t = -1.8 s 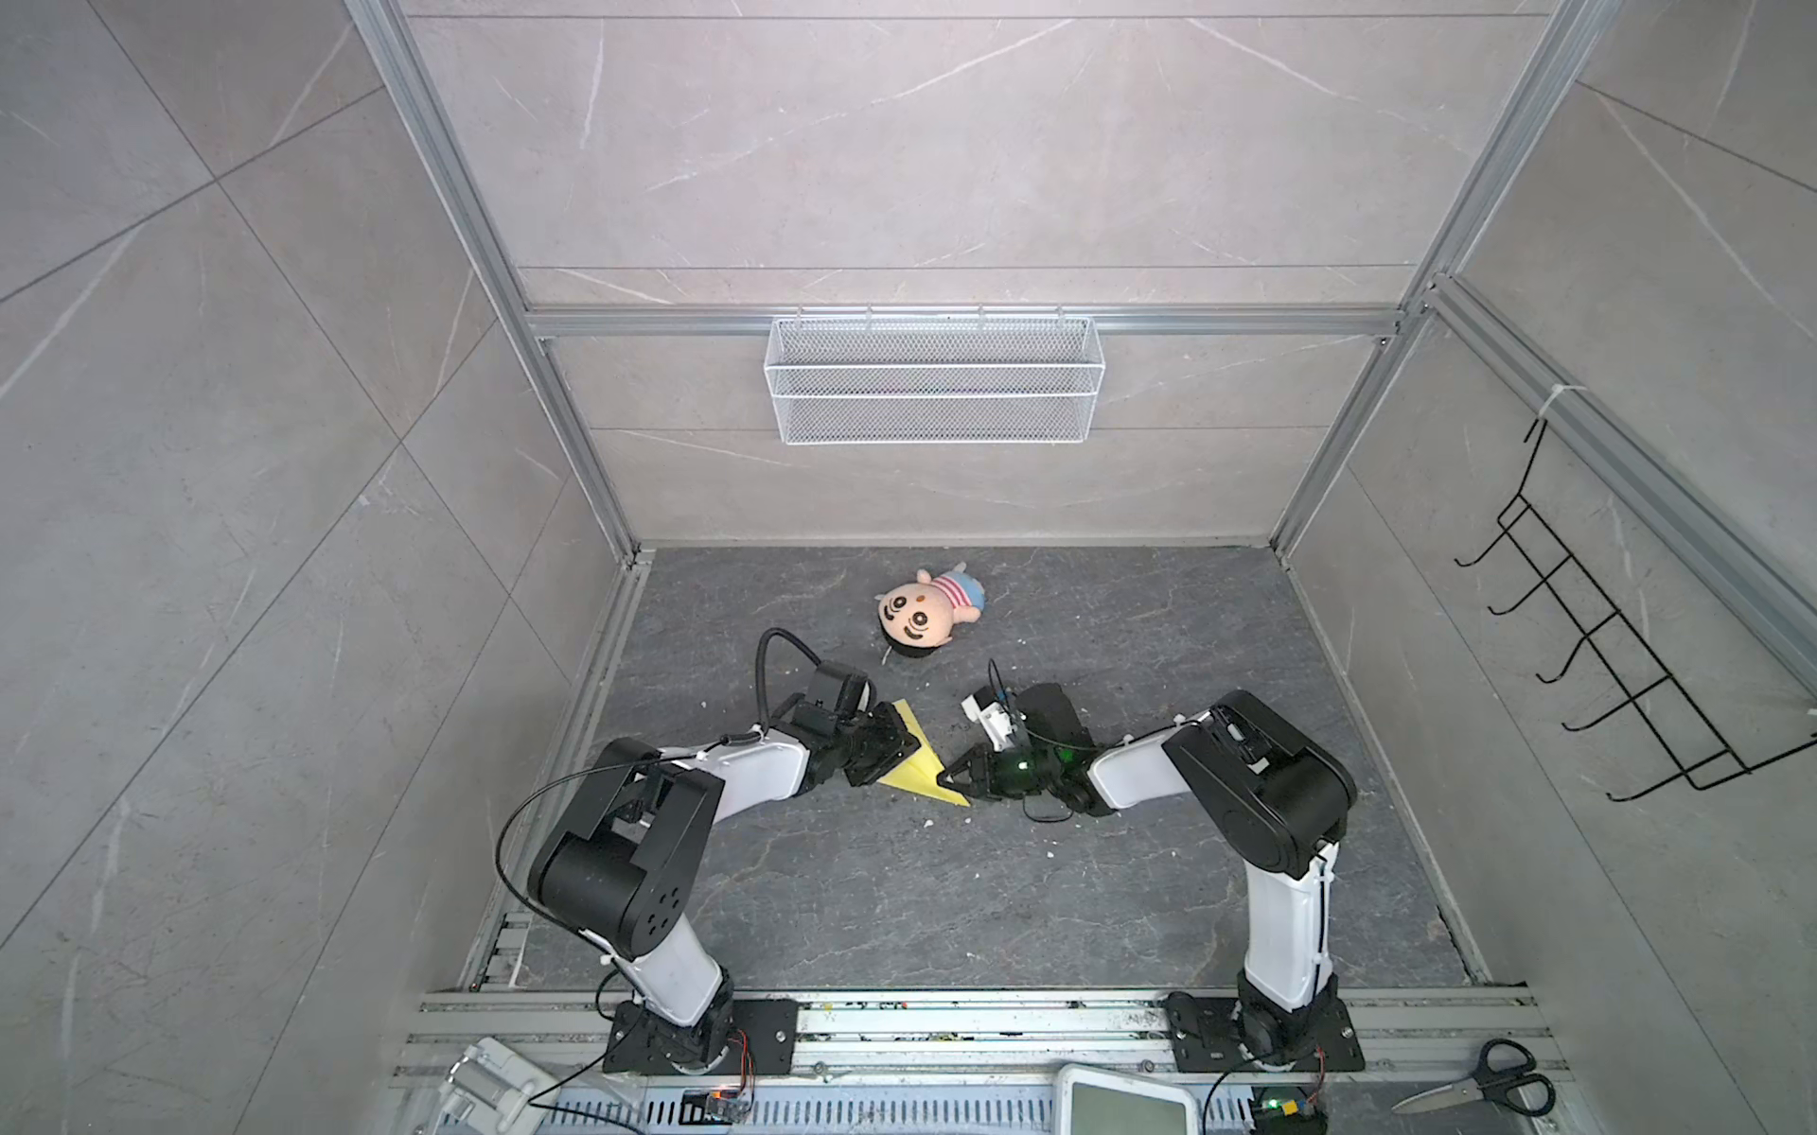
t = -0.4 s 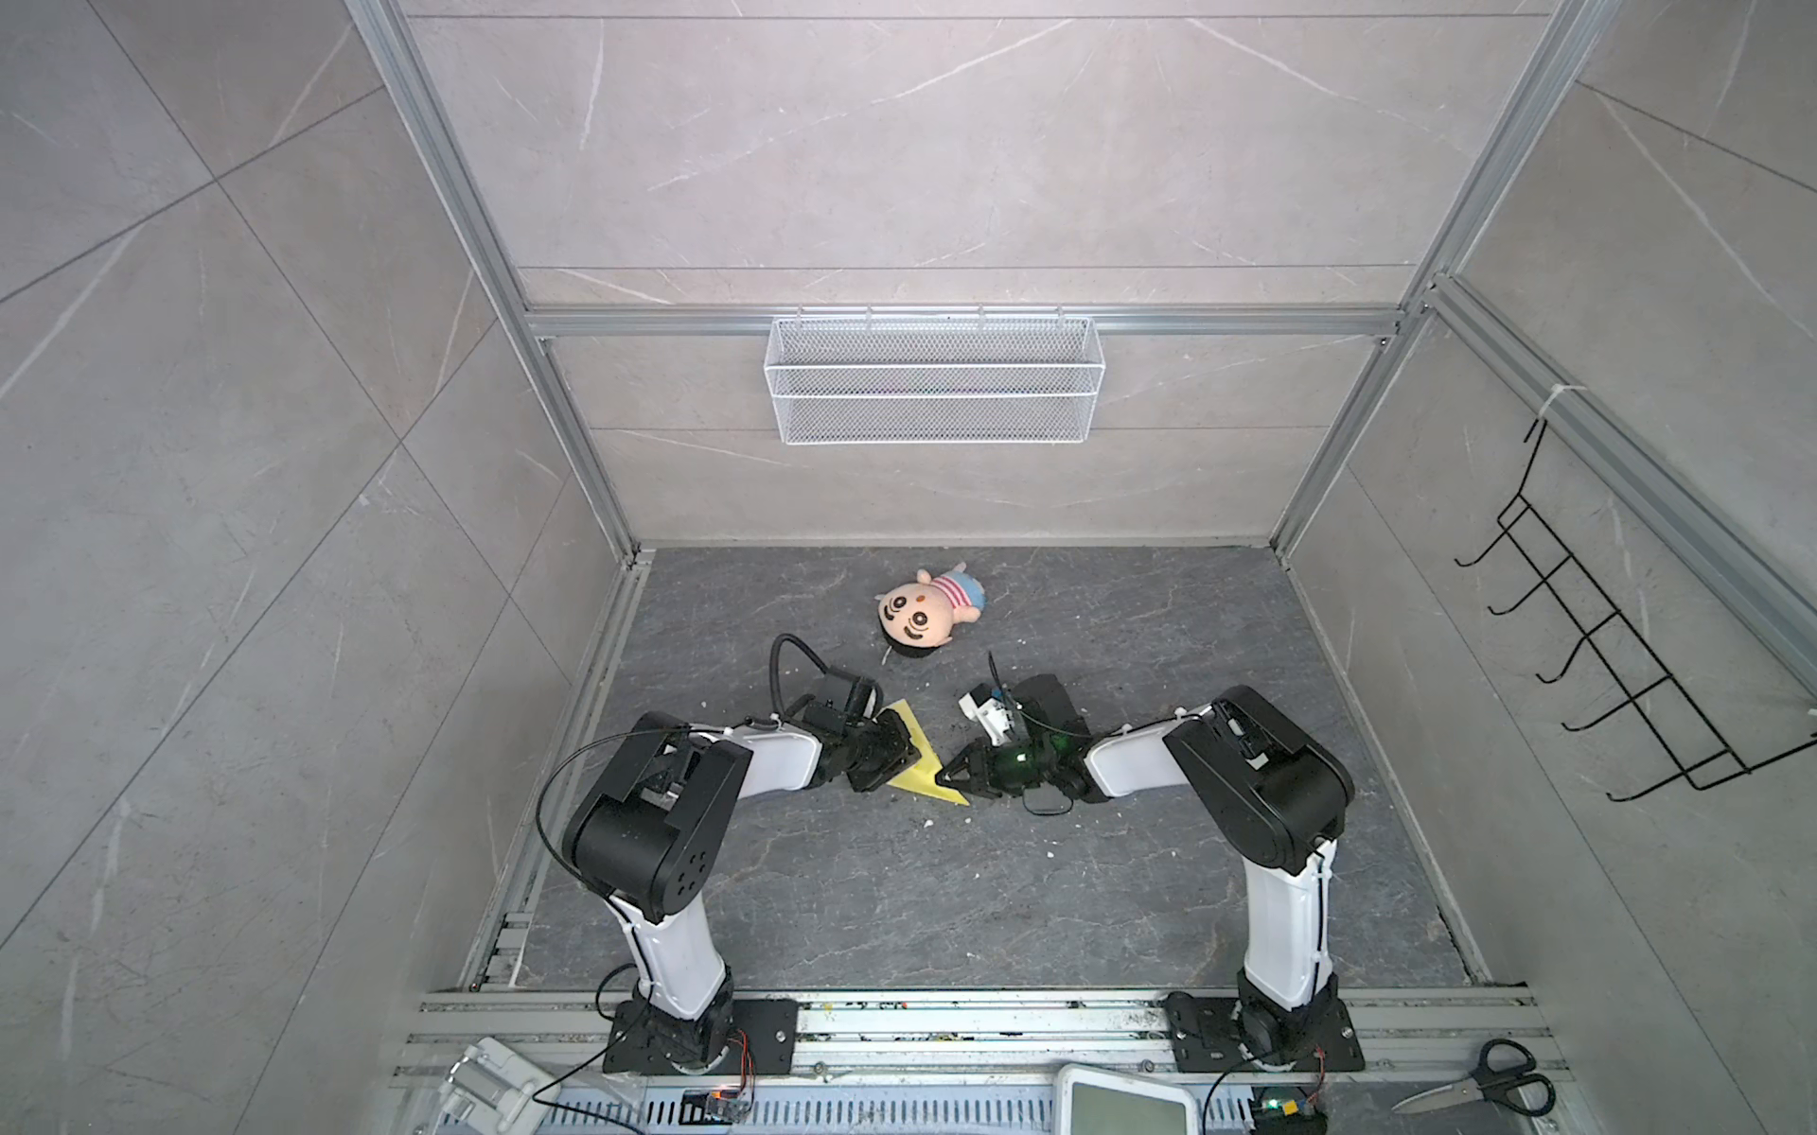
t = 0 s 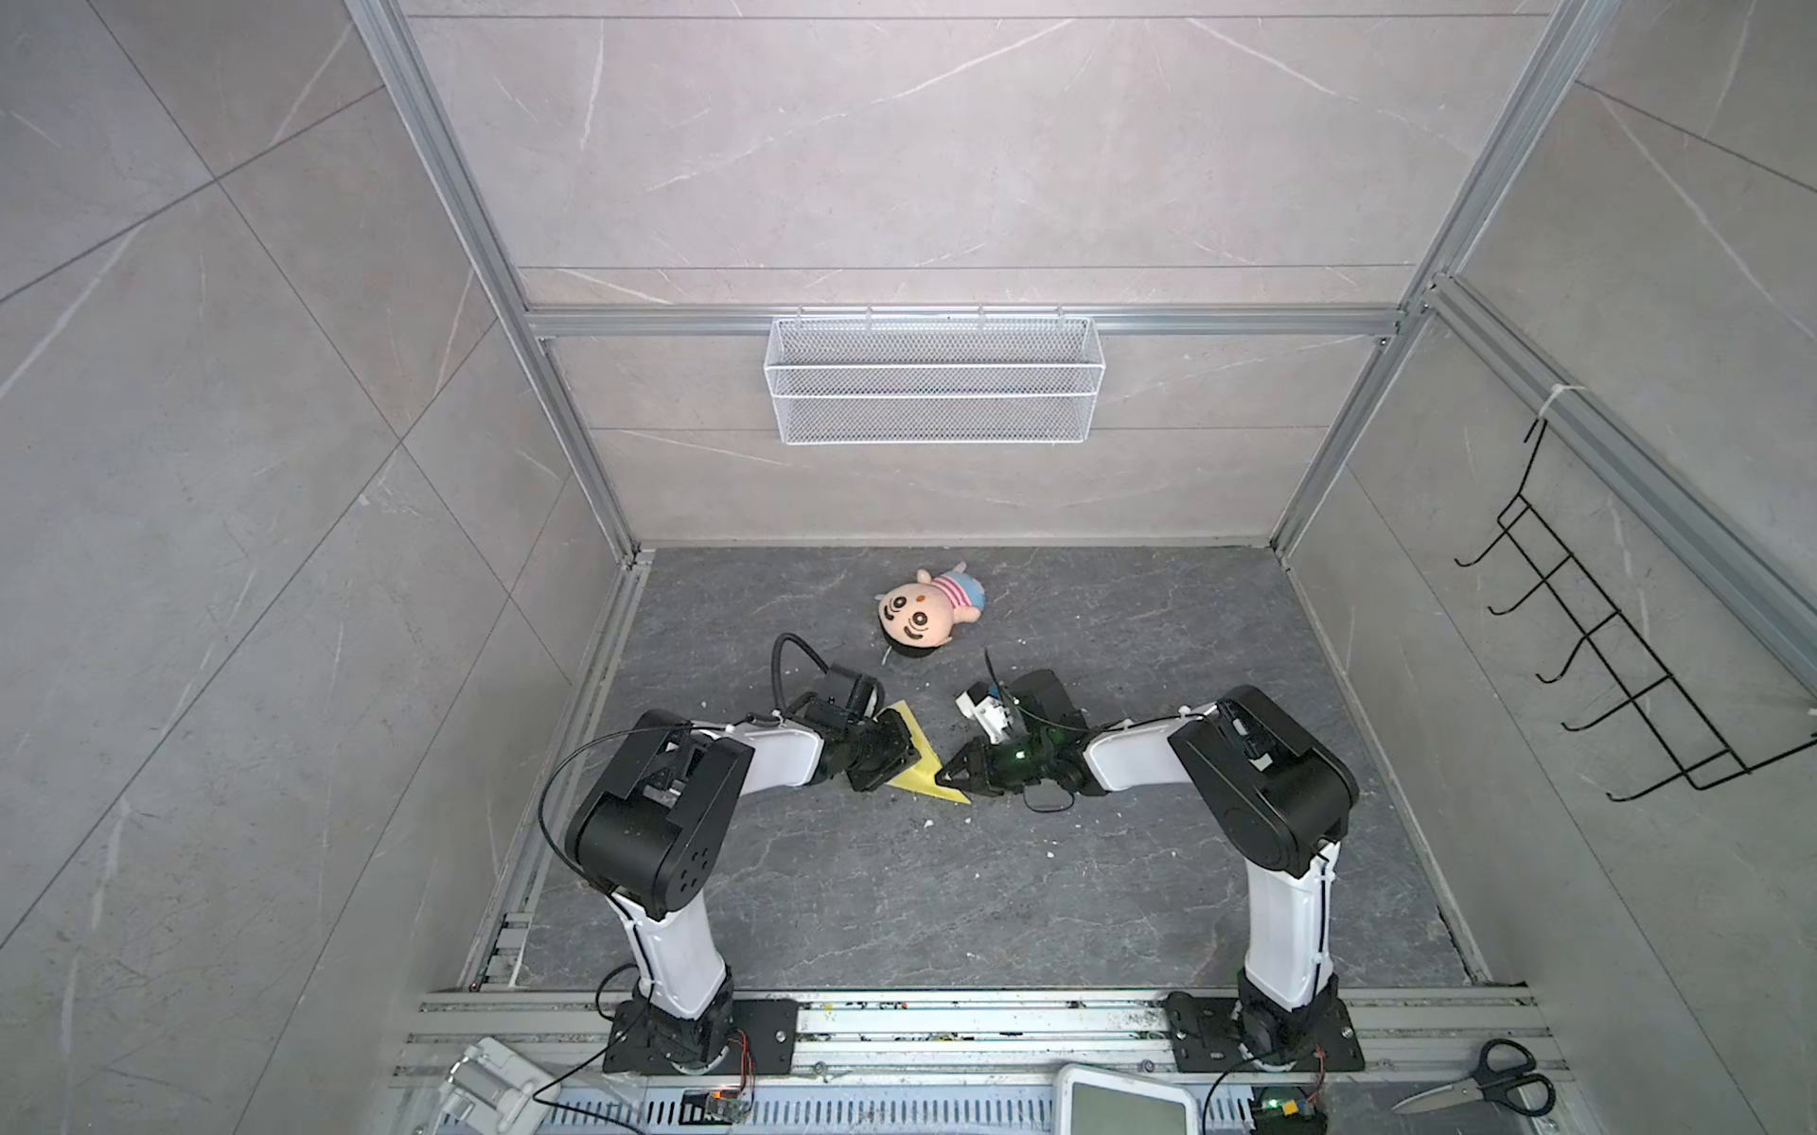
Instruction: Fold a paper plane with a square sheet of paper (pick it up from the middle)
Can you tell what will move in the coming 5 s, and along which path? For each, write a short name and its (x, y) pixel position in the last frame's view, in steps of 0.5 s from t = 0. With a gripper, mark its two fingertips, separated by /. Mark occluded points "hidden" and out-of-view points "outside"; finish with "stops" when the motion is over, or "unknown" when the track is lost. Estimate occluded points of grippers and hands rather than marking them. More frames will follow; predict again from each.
robot's right gripper: (936, 781)/(942, 782) (949, 793)/(954, 794) (953, 796)/(957, 796) (953, 796)/(958, 796) (957, 773)/(967, 774) (924, 764)/(925, 764) (939, 779)/(940, 779) (951, 796)/(952, 797) (970, 819)/(971, 819) (938, 781)/(939, 781) (942, 788)/(943, 788)

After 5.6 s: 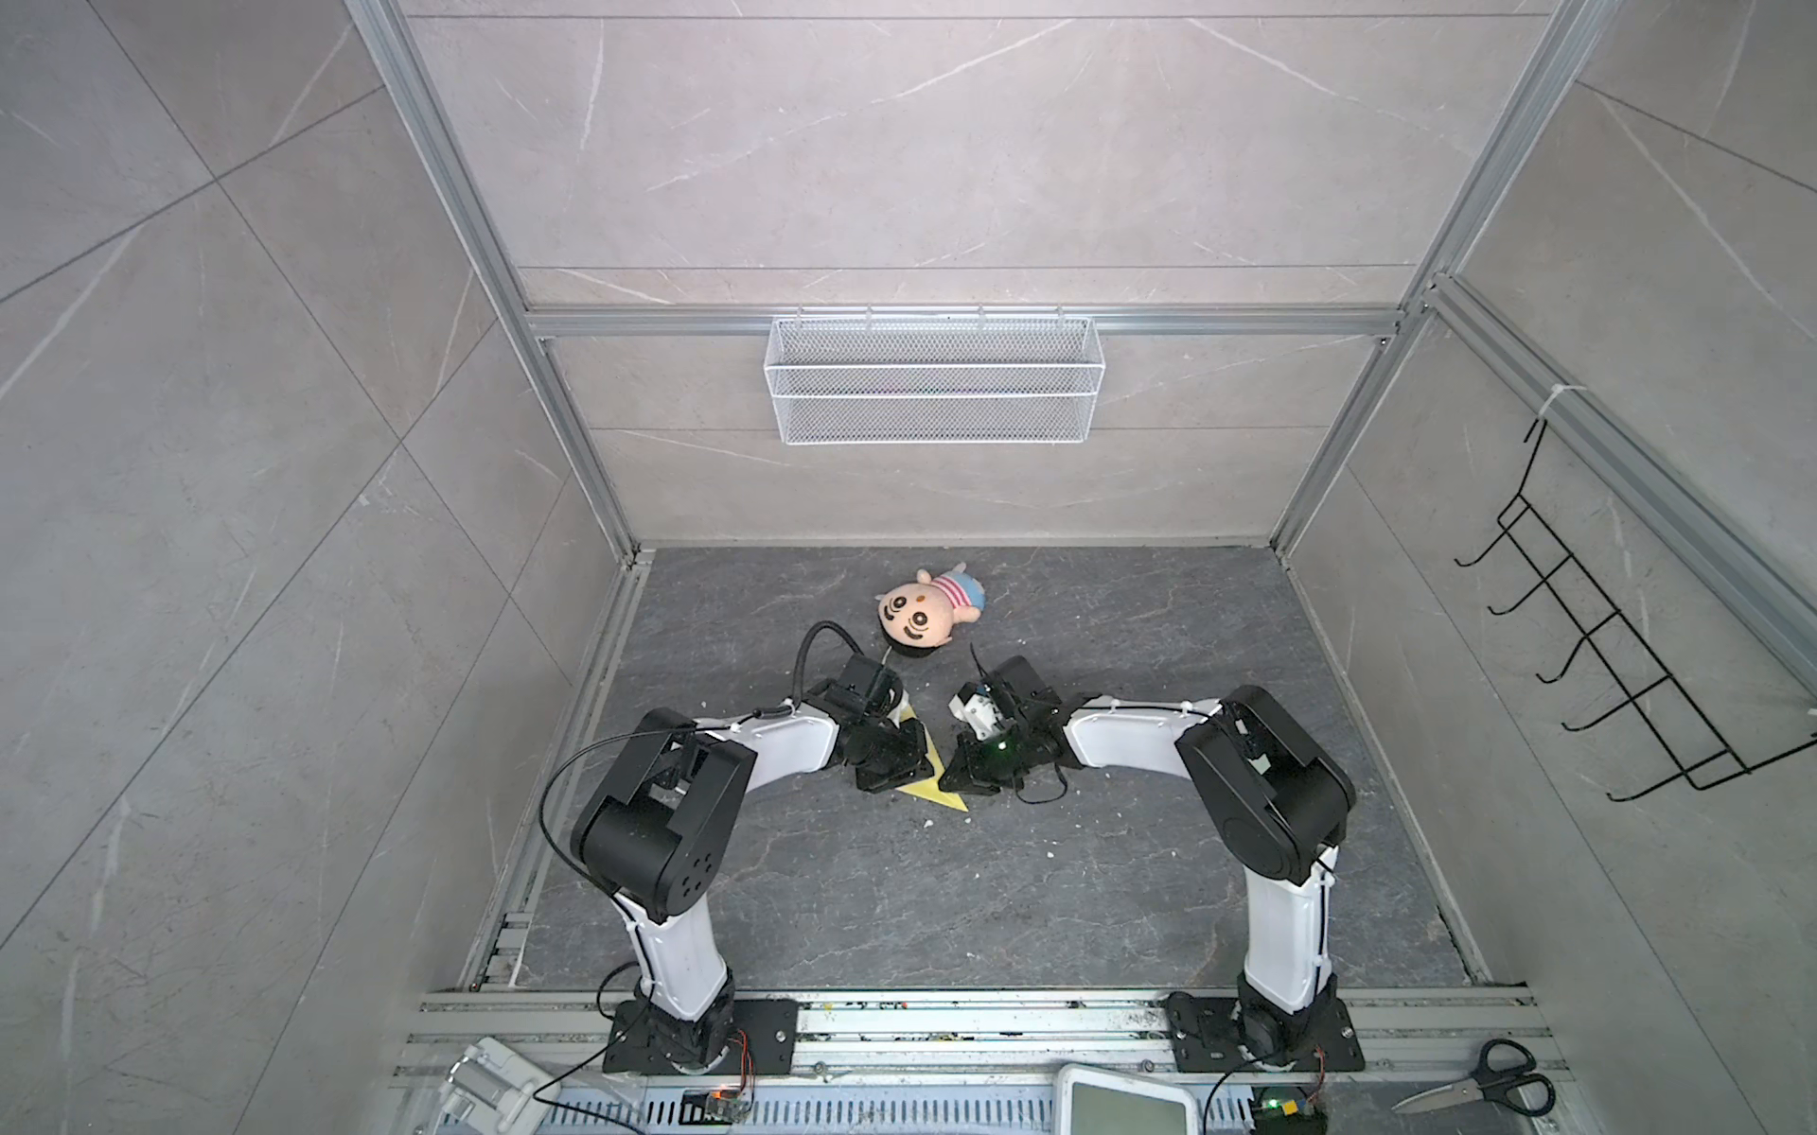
robot's left gripper: (931, 774)/(933, 773) (928, 775)/(929, 774) (909, 760)/(910, 759) (888, 744)/(889, 743) (854, 719)/(856, 717) (823, 712)/(835, 702) (898, 744)/(922, 734) (909, 745)/(916, 742) stops

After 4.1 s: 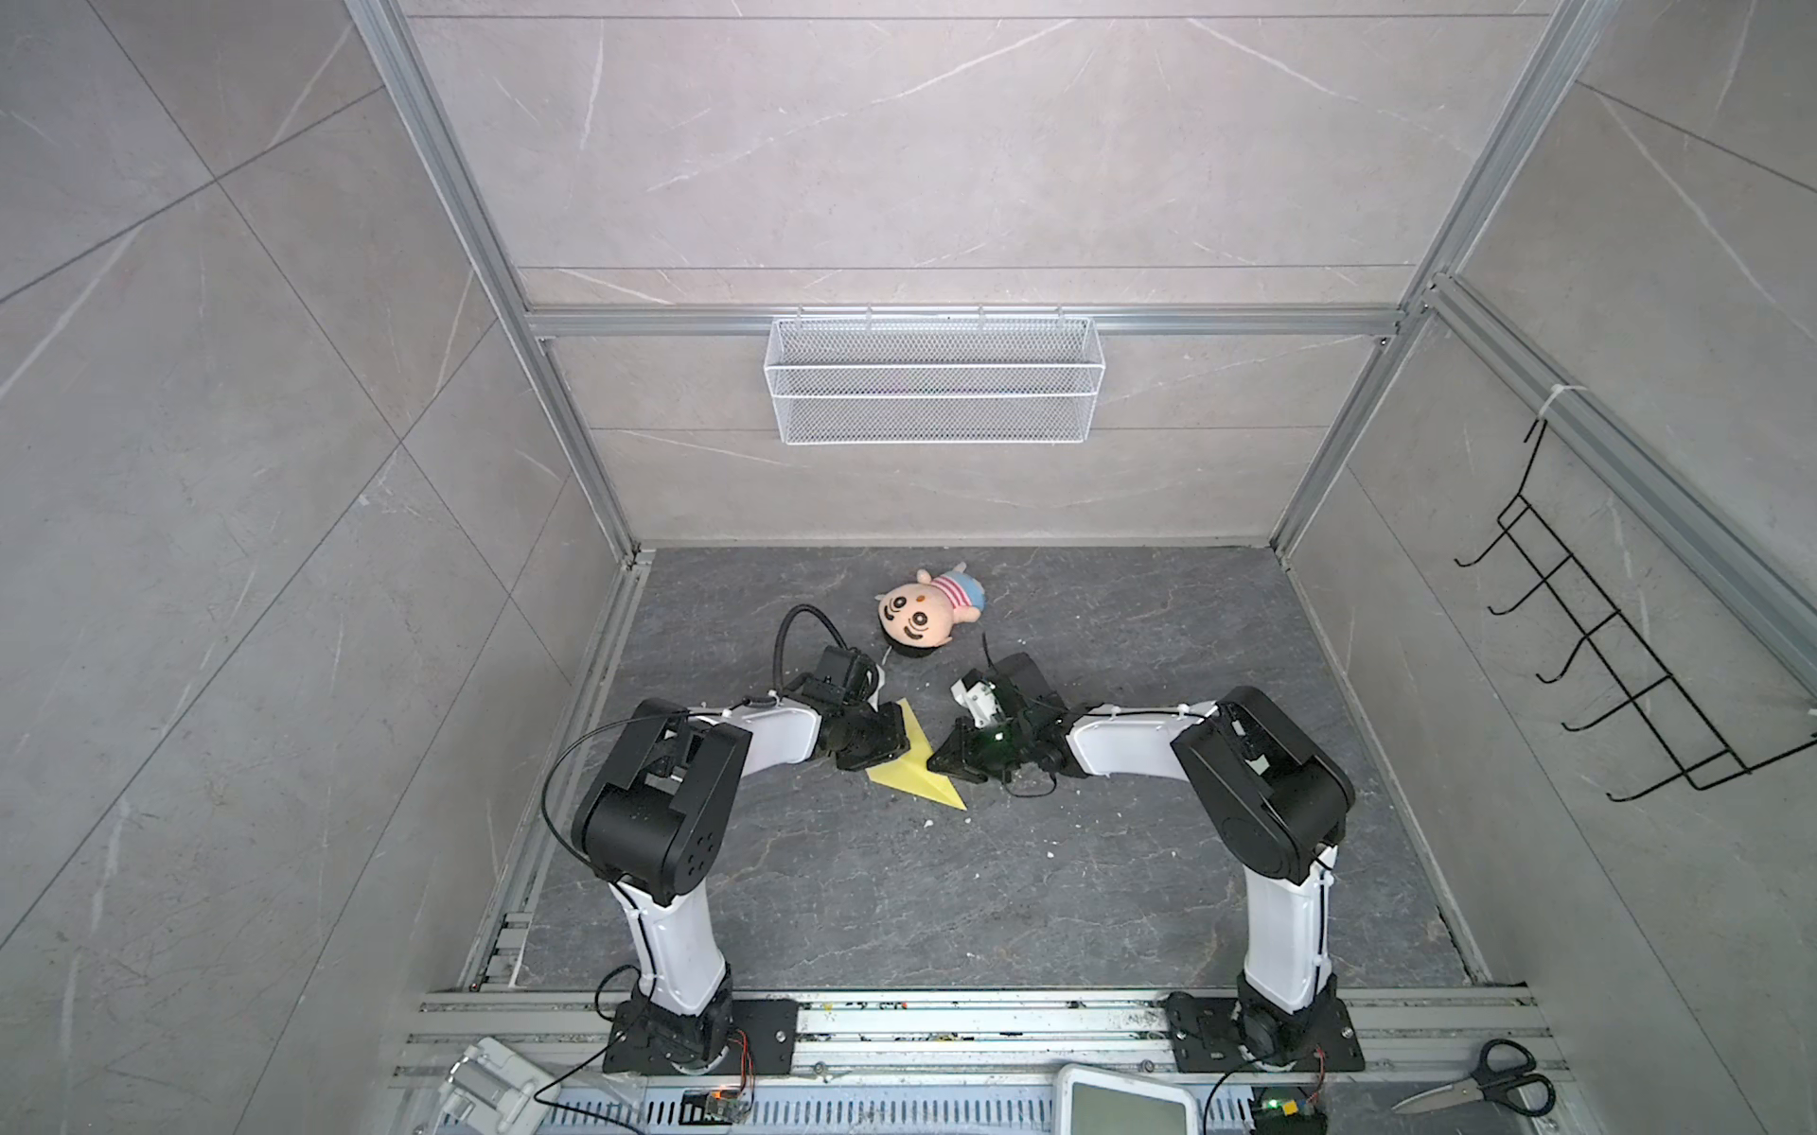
robot's left gripper: (906, 747)/(908, 747) (905, 746)/(906, 745) (905, 745)/(906, 745) (905, 745)/(906, 745) (905, 745)/(907, 745) (874, 734)/(880, 732) (858, 720)/(862, 719) (840, 708)/(849, 704) (846, 731)/(874, 708) (877, 755)/(898, 732) (881, 749)/(898, 729)
robot's right gripper: (928, 766)/(929, 766) (924, 775)/(925, 776) (951, 801)/(952, 801) (966, 808)/(968, 809) (946, 785)/(948, 786) (950, 790)/(952, 791) (948, 788)/(950, 789) (946, 786)/(951, 788) (932, 751)/(957, 751) (930, 742)/(953, 739) (937, 757)/(951, 755)

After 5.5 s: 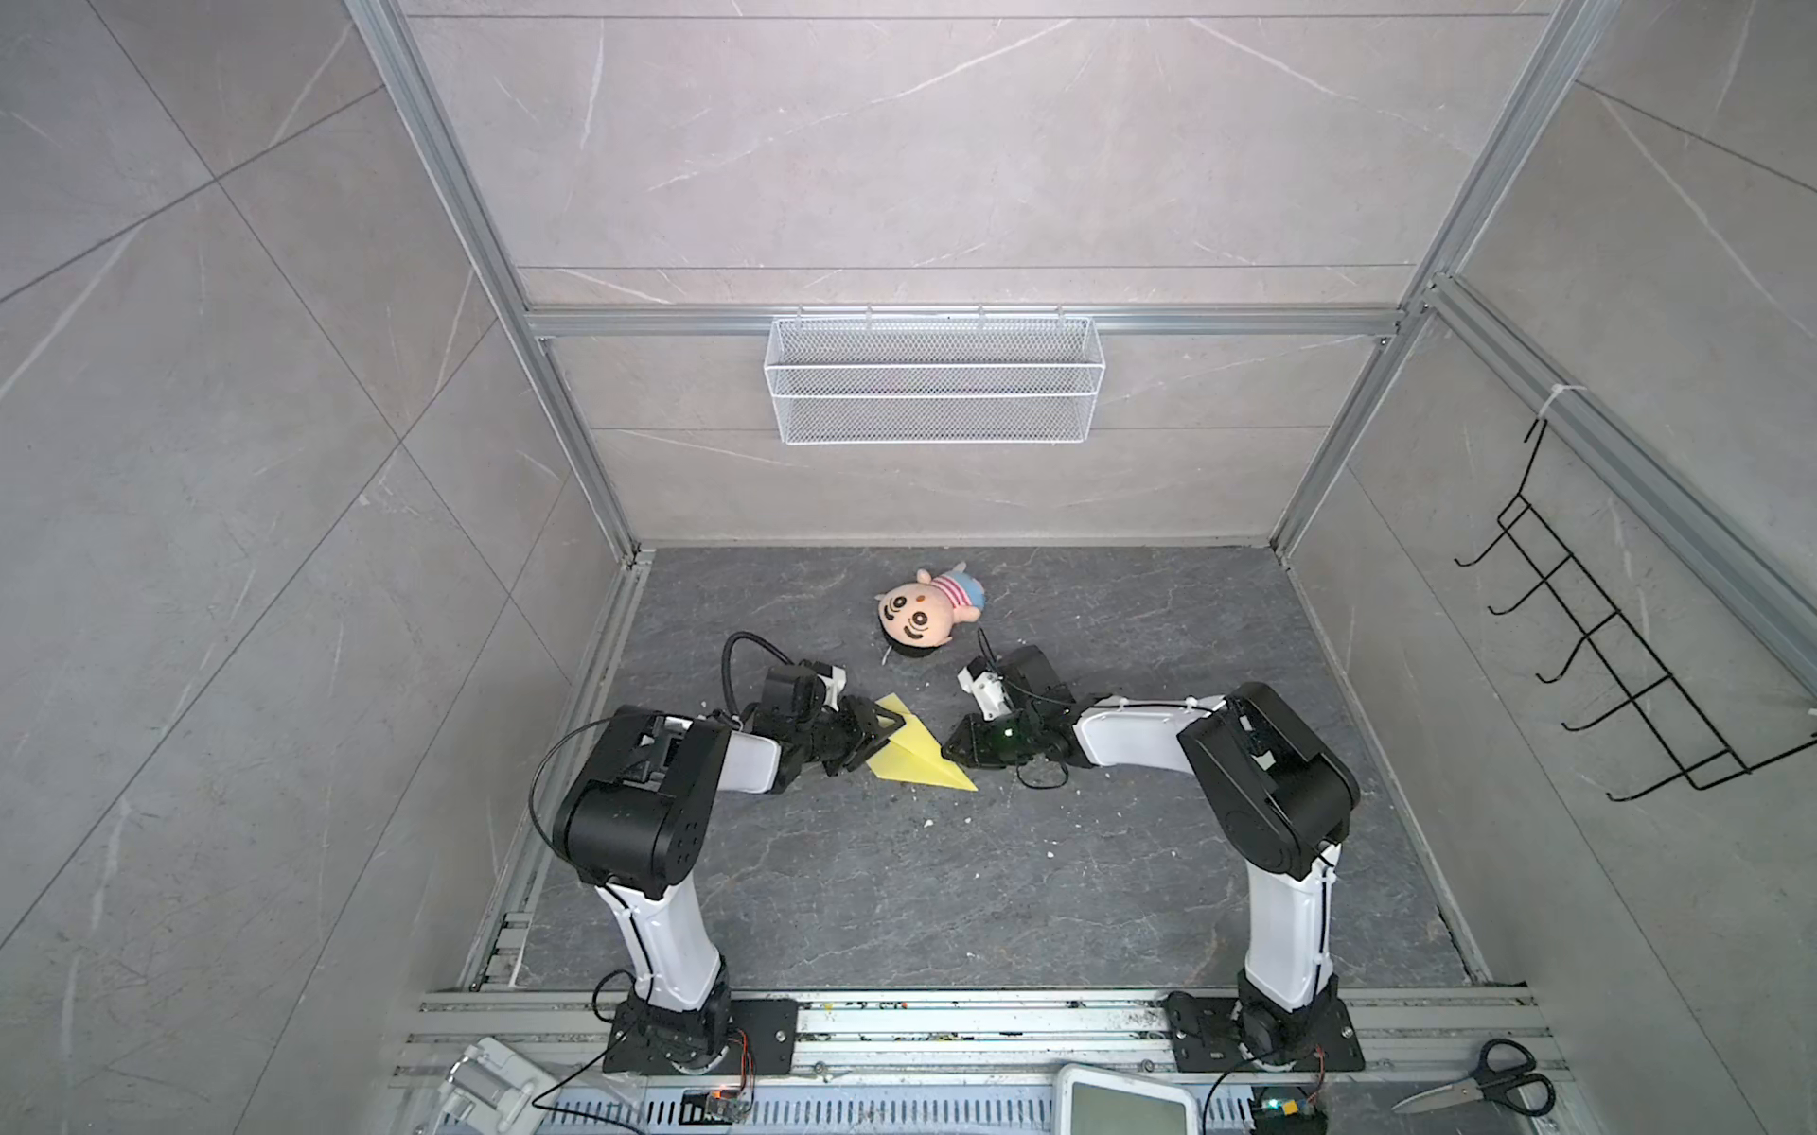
yellow folded paper: (908, 746) (908, 738) (907, 735) (861, 738) (825, 747) (855, 747) (870, 753) (880, 752) (890, 748) (899, 743) (937, 739)
robot's left gripper: (890, 738)/(904, 722) (897, 719)/(904, 711) (903, 705)/(904, 704) (862, 689)/(862, 689) (846, 690)/(849, 691) (887, 713)/(891, 715) (917, 733)/(939, 742) (910, 720)/(956, 719) (835, 766)/(863, 759) (853, 764)/(867, 761) (920, 759)/(930, 758)
robot's right gripper: (942, 753)/(949, 754) (938, 754)/(947, 755) (954, 745)/(972, 748) (996, 679)/(1043, 678) (1038, 671)/(1104, 673) (1060, 692)/(1125, 703) (1070, 691)/(1130, 708) (1056, 694)/(1117, 712) (1009, 700)/(1061, 715) (992, 704)/(1040, 719) (989, 736)/(1032, 753)

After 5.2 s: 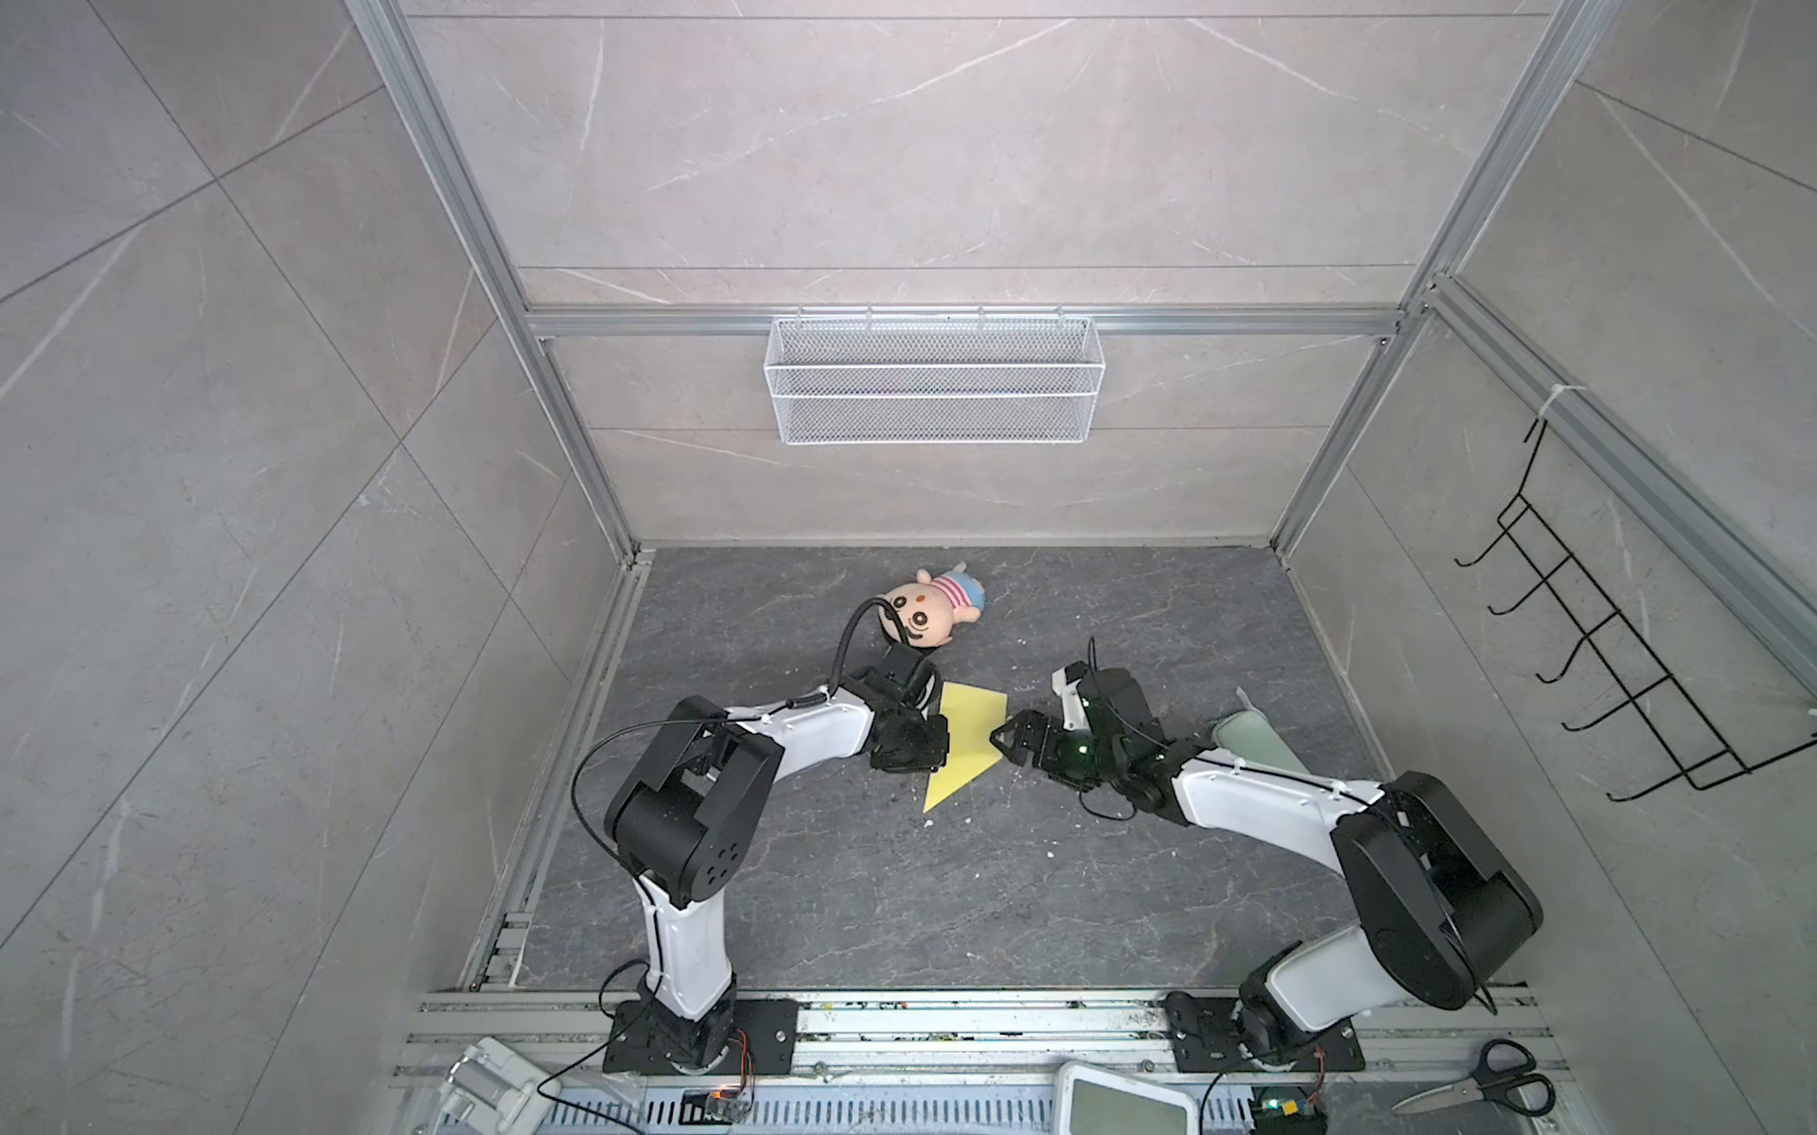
yellow folded paper: (960, 738) (961, 740) (962, 741) (962, 740) (963, 737) (971, 731) (1007, 721) (1037, 727) stops
robot's left gripper: (932, 760)/(943, 760) (926, 747)/(940, 746) (929, 754)/(937, 754) (929, 754)/(937, 753) (927, 752)/(934, 752) (912, 735)/(933, 734) (904, 717)/(960, 723) (973, 738)/(1017, 774) (1001, 761)/(1024, 792) (1006, 771)/(1020, 791) (1008, 774)/(1014, 784)
robot's right gripper: (992, 737)/(1035, 755) (983, 739)/(1021, 762) (976, 744)/(1010, 767) (965, 742)/(989, 759) (958, 736)/(969, 747) (967, 746)/(968, 747) (1007, 719)/(1008, 720) (1032, 749)/(1034, 752) (1037, 753)/(1039, 757) (1036, 753)/(1038, 758) (1043, 753)/(1053, 771)

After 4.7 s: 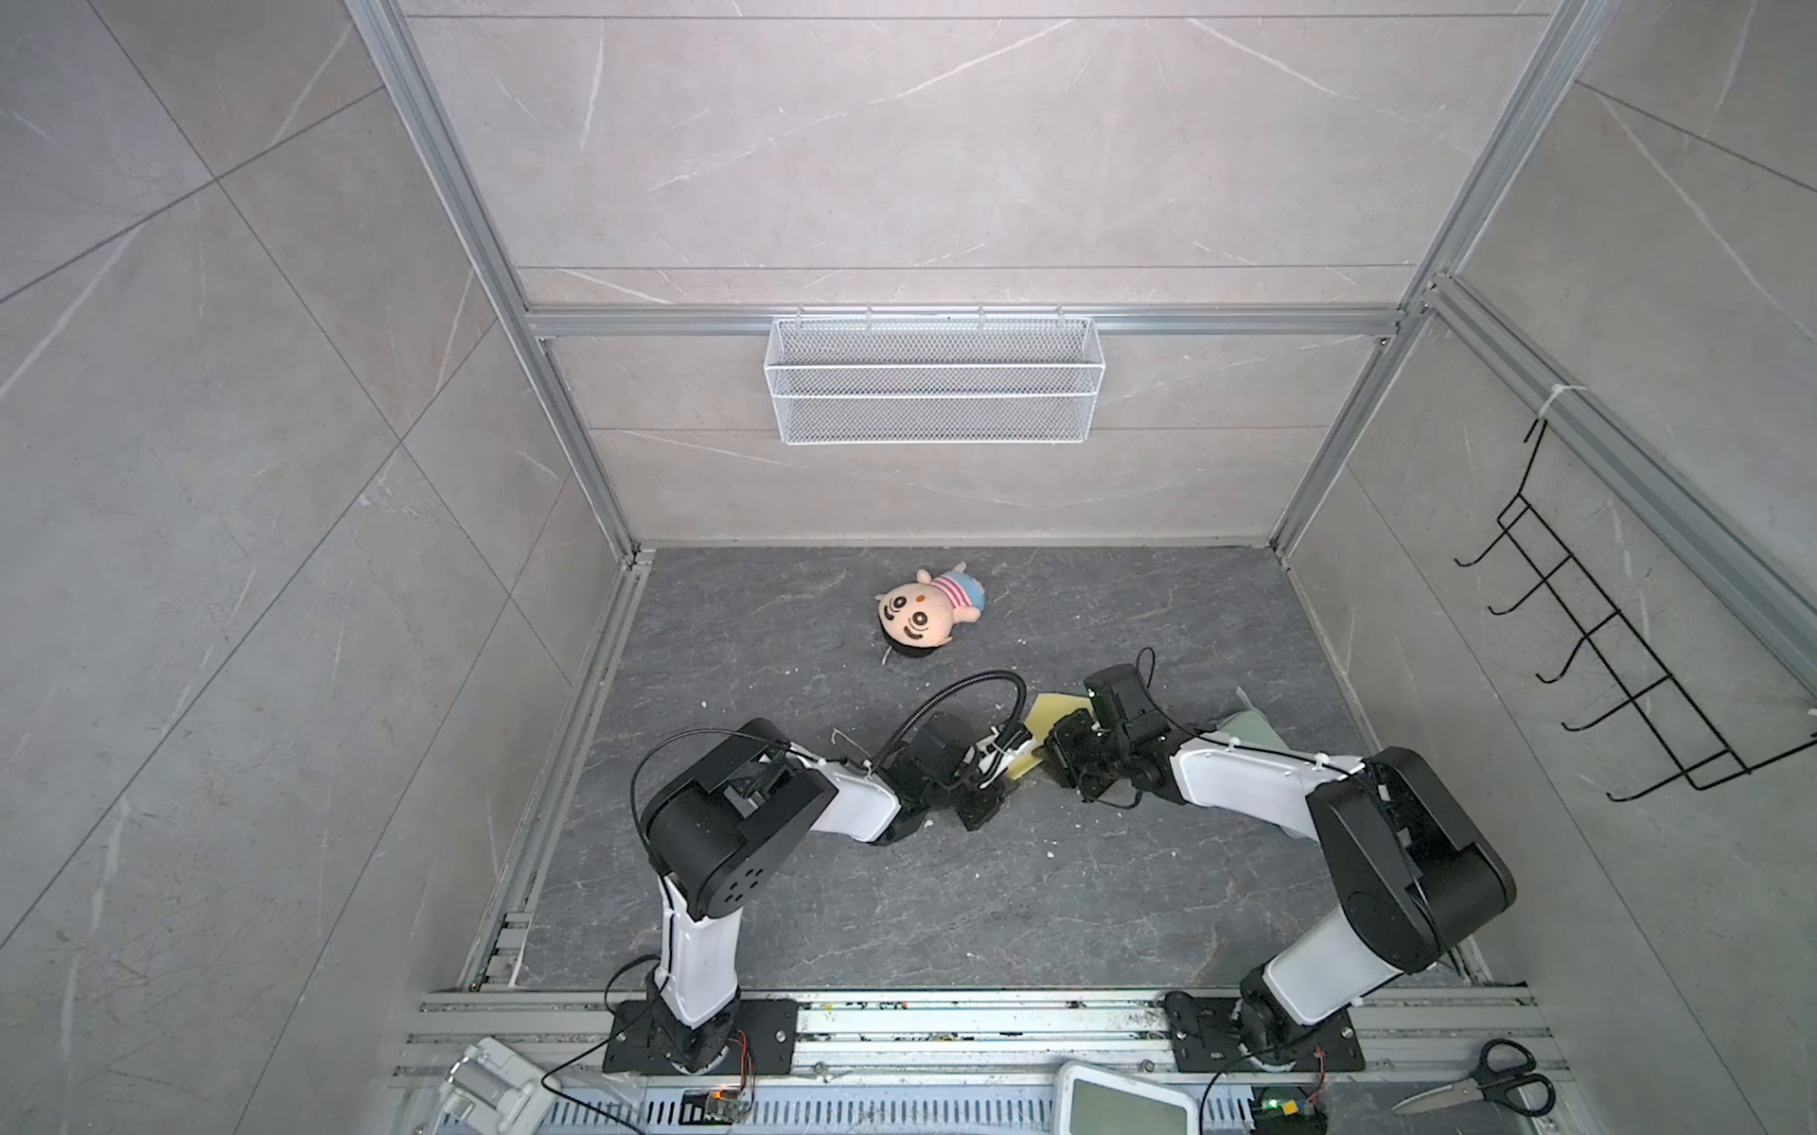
yellow folded paper: (1045, 729) (1044, 735) (1043, 741) (1042, 746) (1042, 746) (1031, 741) (1021, 736) (1008, 725) (995, 722) (985, 724) (980, 724)
robot's left gripper: (1008, 772)/(1018, 786) (1008, 775)/(1014, 785) (1010, 770)/(1022, 789) (1009, 774)/(1020, 794) (1013, 780)/(1018, 788) (1012, 786)/(1013, 788) (1000, 782)/(1001, 782) (986, 769)/(987, 769) (978, 761)/(979, 761) (969, 771)/(969, 771) (960, 771)/(964, 769)
robot's right gripper: (1035, 751)/(1040, 762) (1048, 758)/(1056, 774) (1048, 761)/(1052, 769) (1048, 764)/(1050, 768) (1045, 758)/(1054, 773) (1070, 717)/(1096, 756) (1064, 719)/(1093, 740) (1023, 732)/(1041, 743) (987, 736)/(999, 742) (974, 731)/(984, 735) (988, 727)/(1002, 732)

